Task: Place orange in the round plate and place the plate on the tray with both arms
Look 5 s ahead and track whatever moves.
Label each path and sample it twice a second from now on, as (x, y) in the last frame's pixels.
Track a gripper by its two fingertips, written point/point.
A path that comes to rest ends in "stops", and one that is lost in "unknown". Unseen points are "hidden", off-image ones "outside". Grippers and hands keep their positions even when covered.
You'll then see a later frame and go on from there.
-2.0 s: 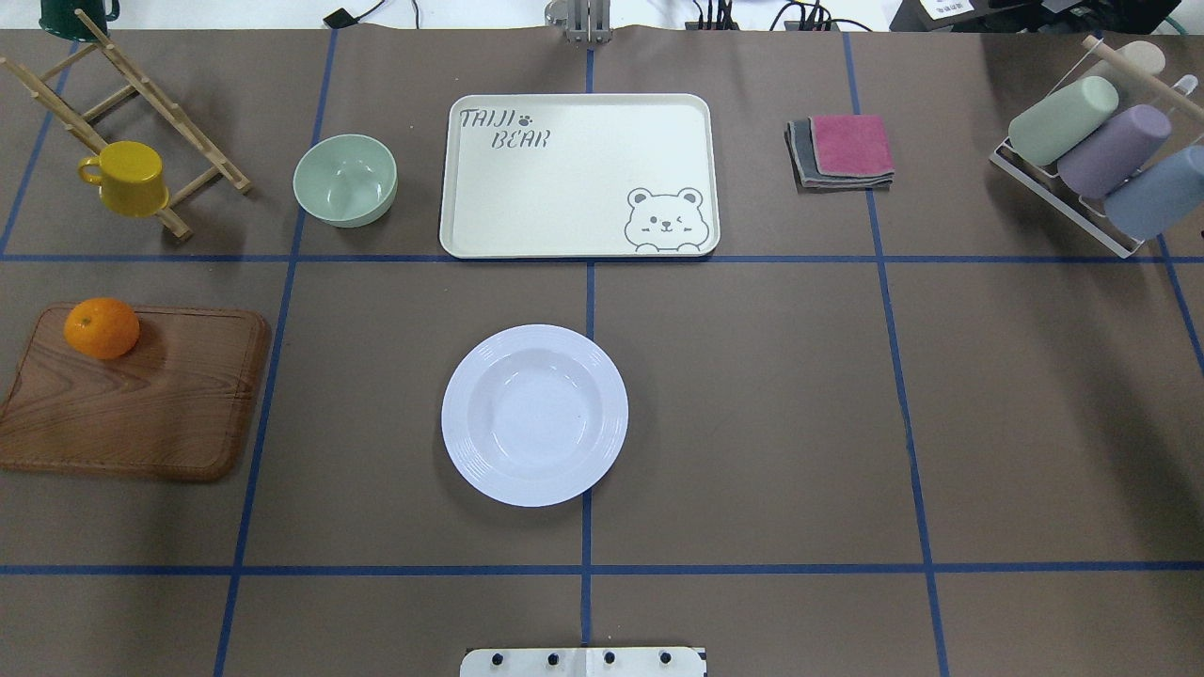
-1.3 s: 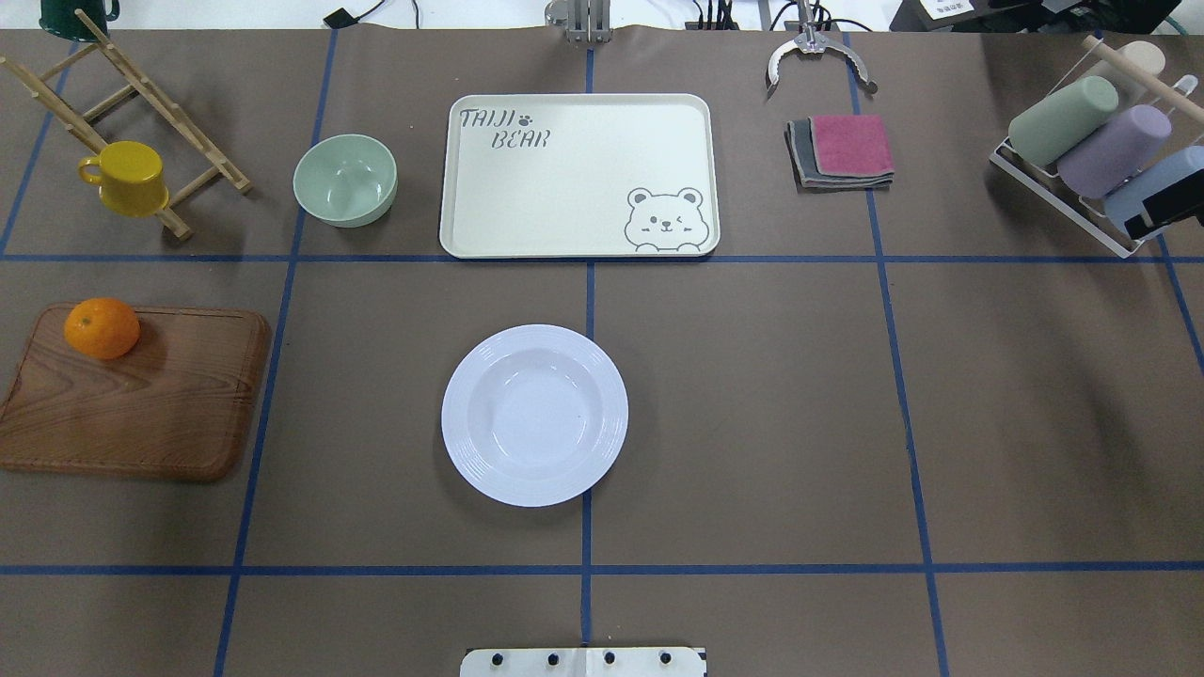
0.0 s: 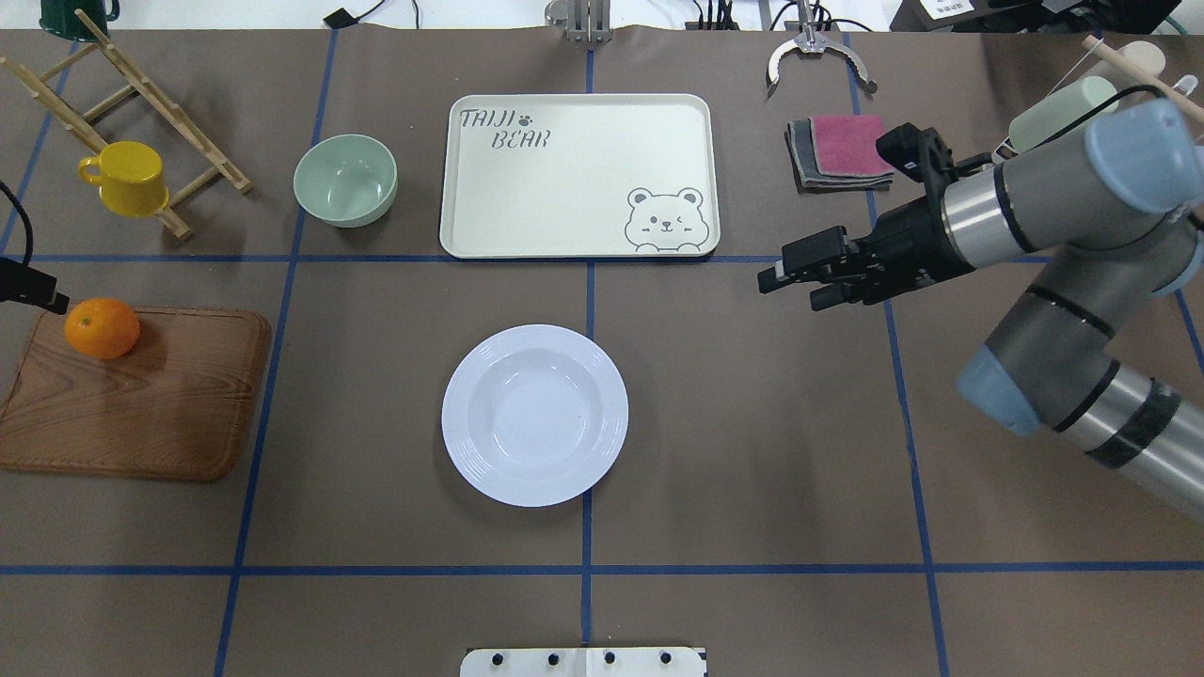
orange: (102, 329) (102, 329) (102, 329) (102, 329) (102, 329) (105, 327) (163, 303) (325, 283) (455, 329) (492, 395) (540, 412)
robot's left gripper: outside/(62, 307) (25, 321)/(97, 321) (46, 318)/(117, 318) (67, 313)/(138, 313) (69, 316)/(137, 316) (83, 318)/(137, 317) (129, 294)/(183, 289) (304, 280)/(361, 265) (431, 318)/(490, 302) (470, 366)/(533, 353) (456, 374)/(532, 361)
robot's right gripper: (748, 288)/(795, 307) (685, 320)/(721, 348) (676, 330)/(711, 357) (674, 330)/(709, 358) (673, 329)/(708, 357) (672, 329)/(707, 357) (663, 329)/(699, 357) (628, 354)/(665, 380) (625, 378)/(663, 398) (622, 390)/(660, 406) (611, 394)/(649, 410)

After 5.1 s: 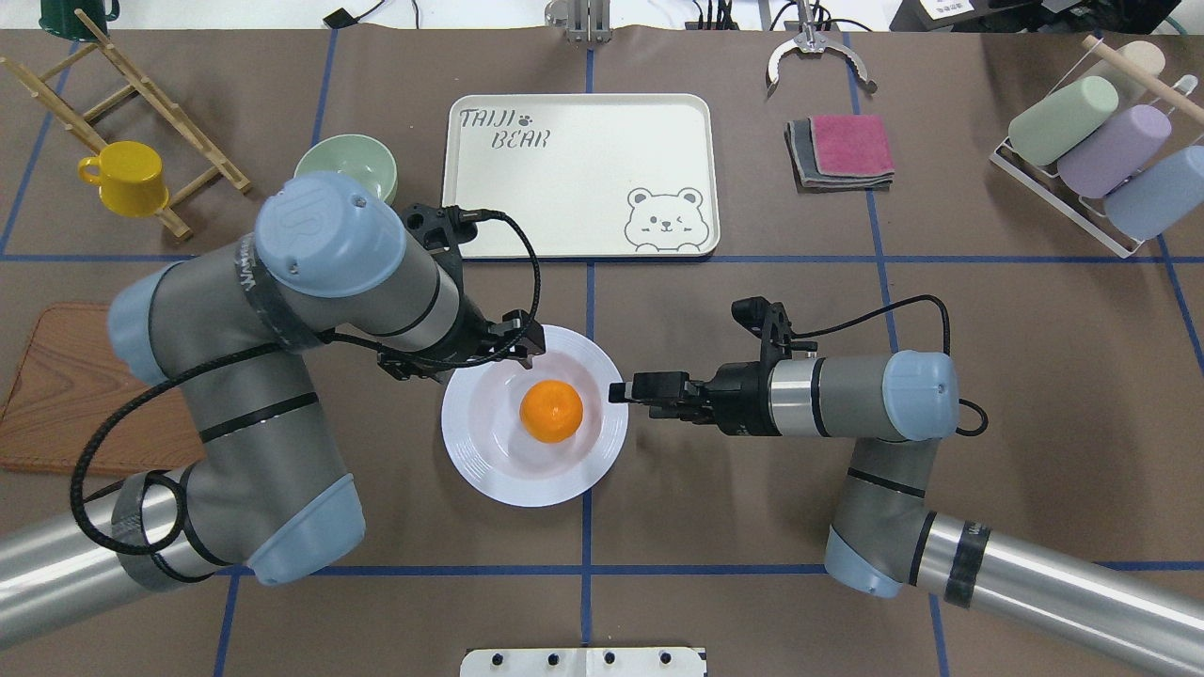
orange: (551, 410) (551, 403) (515, 410) (482, 395) (441, 379) (461, 261) (504, 167) (540, 143) (560, 147) (570, 165) (580, 184)
white round plate: (534, 414) (534, 414) (508, 414) (495, 407) (486, 383) (499, 279) (532, 189) (564, 166) (579, 164) (584, 173) (588, 182)
robot's left gripper: (448, 371)/(524, 358) (413, 349)/(491, 336) (387, 336)/(465, 323) (376, 327)/(454, 315) (355, 306)/(433, 292) (258, 258)/(339, 259) (174, 221)/(255, 233) (164, 216)/(245, 228) (162, 215)/(243, 228) (156, 214)/(238, 226) (131, 215)/(213, 230)
robot's right gripper: (607, 393)/(645, 409) (581, 386)/(621, 403) (555, 389)/(590, 403) (559, 382)/(562, 383) (553, 361)/(554, 362) (565, 290)/(566, 292) (603, 188)/(604, 190) (625, 172)/(626, 175) (626, 193)/(631, 204) (638, 190)/(678, 230) (713, 191)/(777, 210)

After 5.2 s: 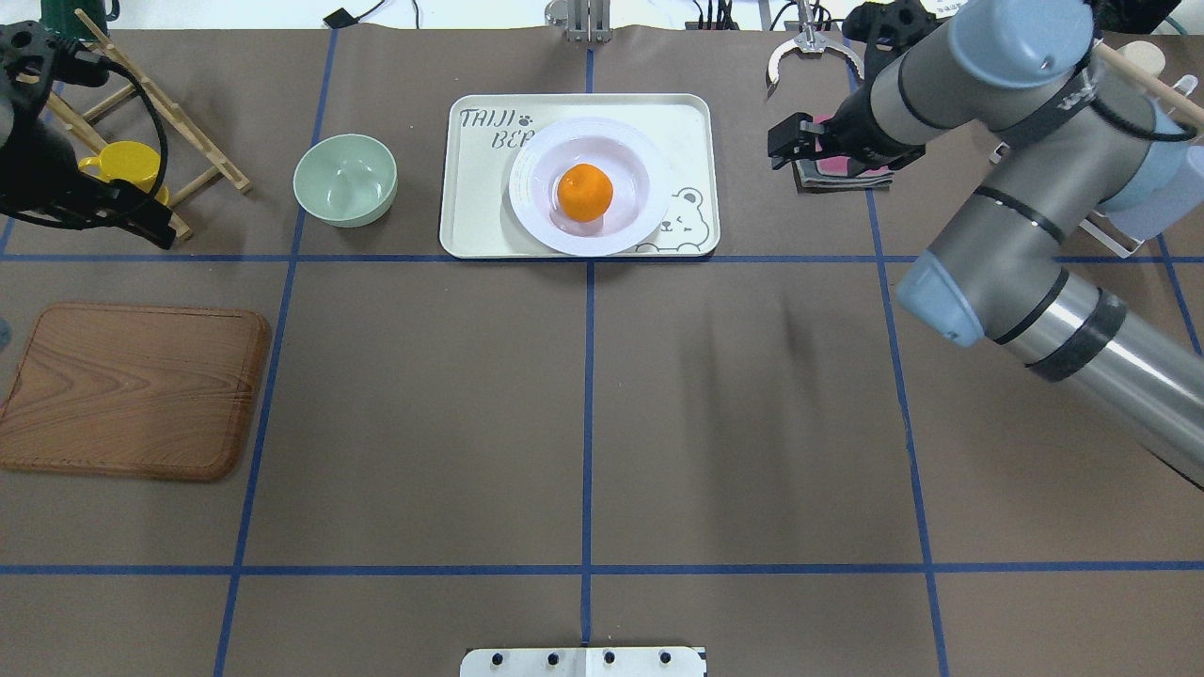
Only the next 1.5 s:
robot's left gripper: (84, 220)/(165, 239) outside/(14, 277) outside outside
robot's right gripper: (771, 166)/(840, 175) (933, 176)/(1010, 171) (1114, 225)/(1191, 220) (1197, 276)/outside

